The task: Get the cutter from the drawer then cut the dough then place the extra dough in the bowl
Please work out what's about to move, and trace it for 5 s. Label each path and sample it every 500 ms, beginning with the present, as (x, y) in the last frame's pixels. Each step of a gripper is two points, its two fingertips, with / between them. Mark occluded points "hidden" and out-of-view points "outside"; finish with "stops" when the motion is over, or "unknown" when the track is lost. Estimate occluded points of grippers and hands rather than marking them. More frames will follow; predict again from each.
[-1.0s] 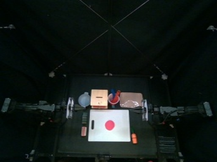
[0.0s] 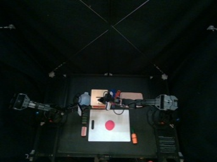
robot's left gripper: (91, 107)/(91, 108) (93, 108)/(93, 108) (93, 107)/(94, 109) (95, 109)/(98, 110) (95, 108)/(99, 108) (96, 106)/(100, 106) (97, 106)/(101, 105) (98, 106)/(101, 106) (98, 106)/(101, 106) (98, 106)/(101, 106) (98, 108)/(101, 108)

